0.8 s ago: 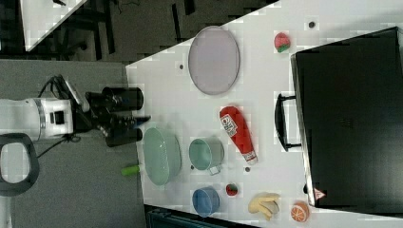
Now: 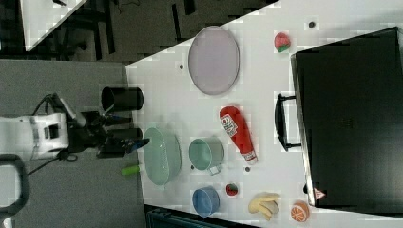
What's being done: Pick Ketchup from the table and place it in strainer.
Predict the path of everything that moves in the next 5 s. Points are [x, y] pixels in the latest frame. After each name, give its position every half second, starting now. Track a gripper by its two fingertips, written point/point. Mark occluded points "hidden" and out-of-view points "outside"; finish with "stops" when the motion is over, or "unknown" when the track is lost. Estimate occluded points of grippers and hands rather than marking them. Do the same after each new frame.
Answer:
red ketchup bottle: [238, 132] [238, 132] [238, 132] [238, 133] [237, 135] [234, 136] [223, 139] [174, 140] [163, 146] [155, 153] [150, 159]
black two-finger gripper: [133, 120]/[150, 140] [170, 115]/[183, 127] [204, 111]/[214, 116] [218, 116]/[226, 120] [231, 121]/[239, 125] [233, 123]/[240, 127] [224, 126]/[232, 130] [174, 126]/[182, 129] [165, 135]/[172, 138] [158, 145]/[164, 147] [153, 154]/[159, 156]

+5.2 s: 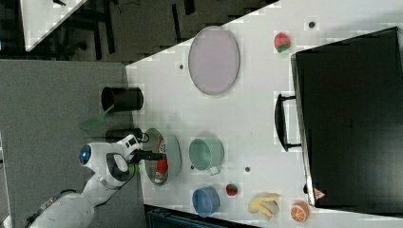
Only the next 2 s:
black two-finger gripper: [162, 155]/[167, 157] [130, 141]/[141, 150] [109, 129]/[125, 145] [118, 124]/[135, 150] [123, 122]/[140, 153]

